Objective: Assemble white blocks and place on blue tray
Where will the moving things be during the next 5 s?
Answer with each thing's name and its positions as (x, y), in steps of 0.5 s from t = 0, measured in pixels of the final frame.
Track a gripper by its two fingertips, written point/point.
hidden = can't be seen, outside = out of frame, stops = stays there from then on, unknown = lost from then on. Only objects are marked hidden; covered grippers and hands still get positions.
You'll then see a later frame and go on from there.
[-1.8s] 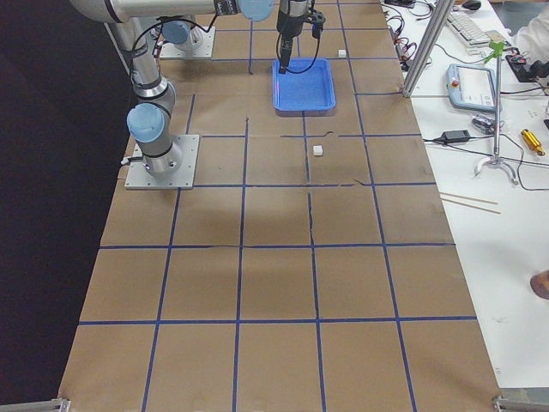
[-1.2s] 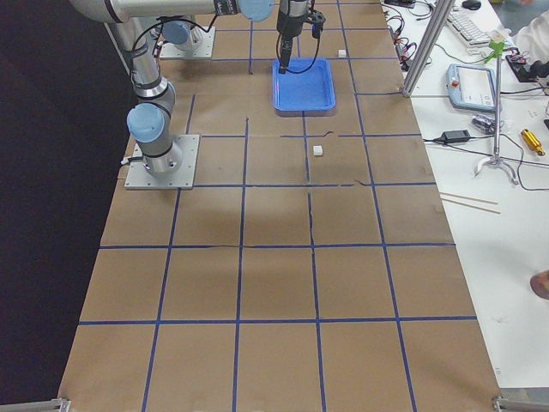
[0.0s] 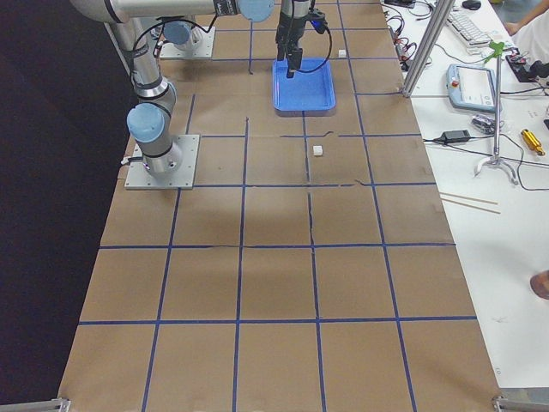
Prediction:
small white block: (342, 53) (342, 53) (342, 53) hidden hidden hidden (342, 53) (341, 48) (337, 46) (325, 59) (314, 73)
robot's left gripper: outside outside/(305, 2) (331, 13)/(315, 18) (348, 24)/(331, 28) (352, 41)/(334, 41) (351, 51)/(334, 51) (348, 55)/(335, 54) (346, 54)/(339, 54) (338, 46)/(331, 45) (322, 56)/(315, 55) (313, 76)/(306, 75)
robot's right gripper: (281, 62)/(289, 78) (286, 76)/(305, 89) (293, 96)/(320, 105) (304, 112)/(331, 113) (302, 121)/(326, 121) (296, 143)/(319, 141) (297, 151)/(319, 149) (302, 149)/(323, 147) (303, 151)/(324, 150) stops

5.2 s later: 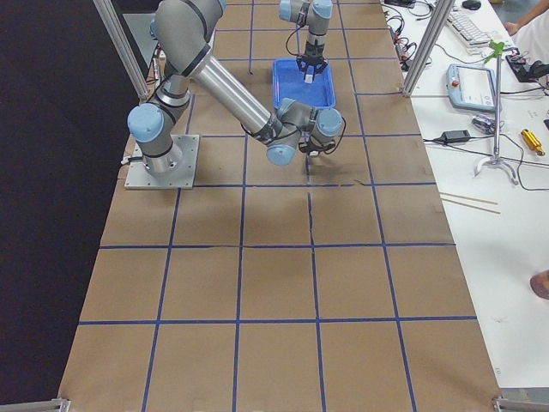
small white block: (314, 152) (320, 147) (322, 138) (317, 121) (312, 103) (310, 95) (308, 88) stops
robot's left gripper: (312, 80)/(305, 79) (309, 83)/(299, 81) (312, 78)/(296, 77) (314, 64)/(298, 64) (314, 32)/(297, 34) (310, 6)/(295, 14) outside outside stops
robot's right gripper: (308, 152)/(318, 152) (311, 151)/(319, 151) (319, 141)/(328, 140) (313, 123)/(322, 123) (307, 105)/(315, 104) (305, 86)/(313, 86) (303, 81)/(310, 81) (303, 87)/(311, 87) stops

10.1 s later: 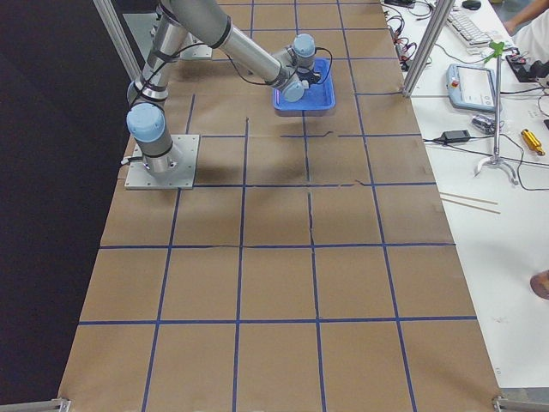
robot's right gripper: (301, 86)/(308, 86) (301, 87)/(308, 87) (300, 87)/(308, 88) (295, 86)/(313, 87) (296, 84)/(314, 86) (295, 82)/(315, 84) (295, 84)/(314, 88) (296, 86)/(314, 97) (299, 83)/(308, 99) (294, 64)/(295, 80) (293, 56)/(292, 73)

